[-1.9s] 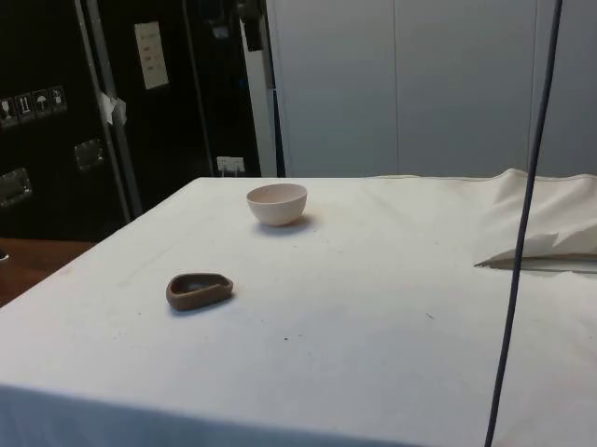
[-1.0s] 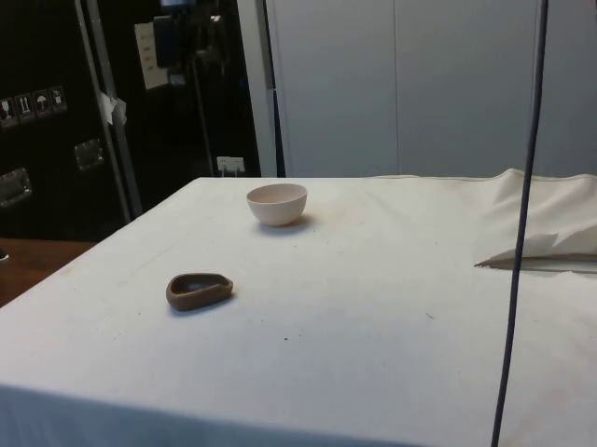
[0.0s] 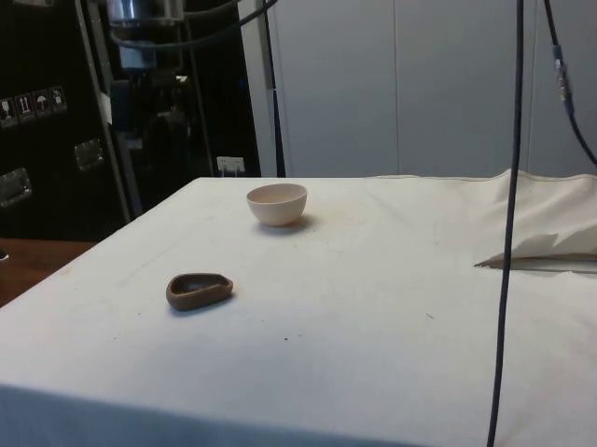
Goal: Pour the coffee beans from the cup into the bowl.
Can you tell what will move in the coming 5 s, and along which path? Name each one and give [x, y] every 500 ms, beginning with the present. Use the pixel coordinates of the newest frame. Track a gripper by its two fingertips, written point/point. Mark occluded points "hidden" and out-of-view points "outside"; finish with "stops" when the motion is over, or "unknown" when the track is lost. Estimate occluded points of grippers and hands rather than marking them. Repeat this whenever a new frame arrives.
black two-finger gripper: [140, 172]/[183, 157] [141, 211]/[186, 191] [143, 235]/[189, 215] [135, 249]/[184, 228] [128, 265]/[181, 244] [125, 280]/[181, 260] [127, 287]/[183, 266] [130, 290]/[186, 266] [132, 295]/[187, 268] [136, 300]/[190, 272] [133, 303]/[190, 274]

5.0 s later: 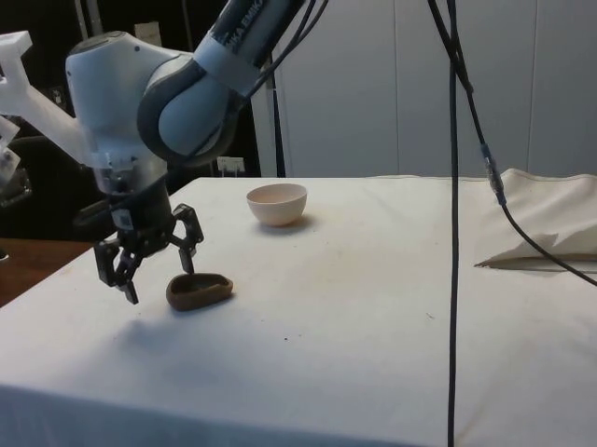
brown wooden cup: [200, 291] [200, 291] [200, 291] [200, 291] [200, 291] [200, 291] [200, 291] [200, 291] [200, 291] [194, 291] [187, 291]
black two-finger gripper: [133, 303]/[190, 274] [135, 306]/[193, 278] [134, 308]/[194, 282] [133, 309]/[195, 283] [131, 309]/[194, 284] [127, 306]/[191, 282] [125, 308]/[190, 282] [124, 309]/[189, 283] [123, 310]/[189, 285] [136, 309]/[178, 290] [154, 307]/[164, 297]

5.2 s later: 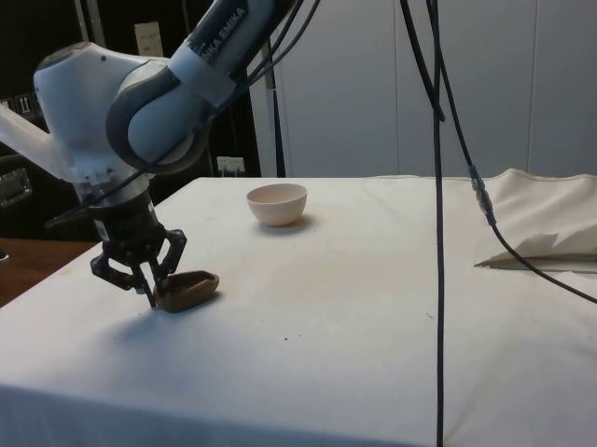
brown wooden cup: [187, 291] [185, 289] [186, 263] [193, 233] [201, 204] [208, 176] [210, 160] [221, 154] [235, 150] [241, 149] [245, 146]
black two-finger gripper: [154, 307]/[164, 297] [152, 304]/[162, 294] [153, 279]/[162, 270] [161, 250]/[171, 240] [169, 220]/[179, 211] [177, 191]/[187, 182] [180, 174]/[188, 166] [191, 168]/[201, 160] [207, 165]/[216, 157] [215, 164]/[223, 156] [220, 161]/[227, 154]

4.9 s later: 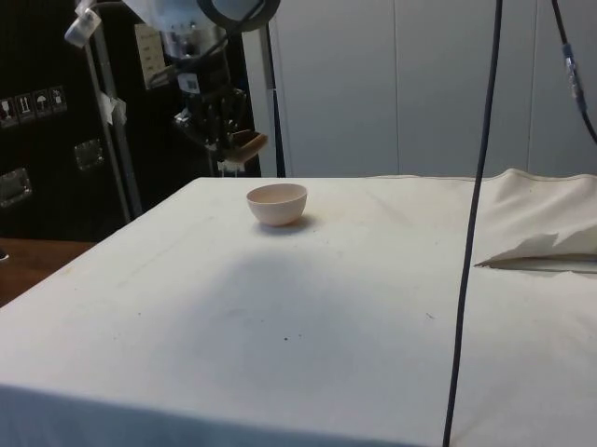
brown wooden cup: [244, 147] [247, 142] [246, 142] [248, 145] [251, 150] [251, 153] [252, 156] stops
black two-finger gripper: [219, 162]/[227, 155] [222, 159]/[231, 152] [222, 158]/[231, 152] [225, 159]/[233, 153] [229, 161]/[237, 154] [230, 161]/[237, 155] [232, 161]/[239, 156] [237, 159]/[243, 153] [239, 155]/[246, 151] stops

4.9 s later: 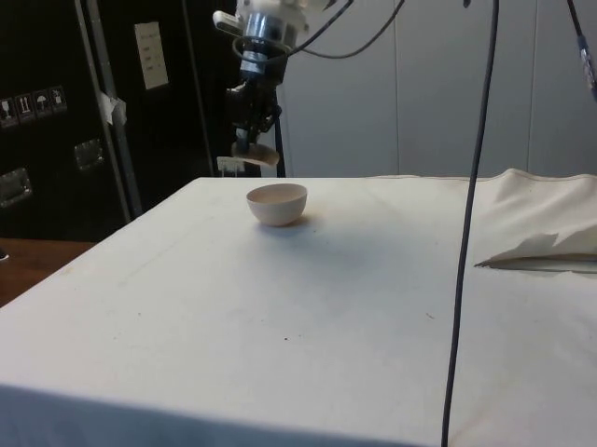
brown wooden cup: [256, 154] [257, 158] [261, 160] [264, 162] [264, 160] [261, 154] [259, 146] [259, 141] [260, 137] [260, 133] [260, 130]
black two-finger gripper: [240, 153]/[246, 150] [243, 154]/[250, 151] [248, 154]/[254, 152] [252, 154]/[259, 154] [253, 149]/[260, 151] [249, 138]/[256, 142] [247, 128]/[255, 133] [248, 119]/[255, 125] [250, 112]/[256, 119] [251, 107]/[257, 114] [252, 103]/[257, 111]

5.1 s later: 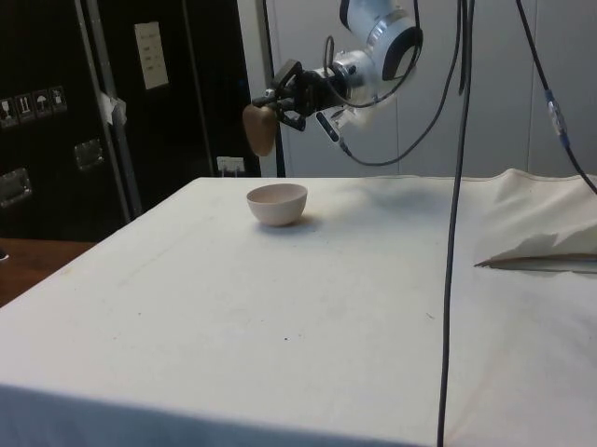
brown wooden cup: [260, 129] [260, 129] [261, 127] [260, 123] [258, 120] [253, 117] [247, 116] [241, 119] [235, 122] [228, 126] [220, 129]
black two-finger gripper: [252, 102]/[257, 110] [252, 102]/[257, 110] [254, 99]/[258, 106] [252, 95]/[257, 103] [250, 92]/[256, 100] [245, 89]/[250, 97] [239, 89]/[244, 96] [233, 92]/[238, 100] [227, 98]/[232, 104] [219, 102]/[225, 108] [210, 105]/[216, 112]

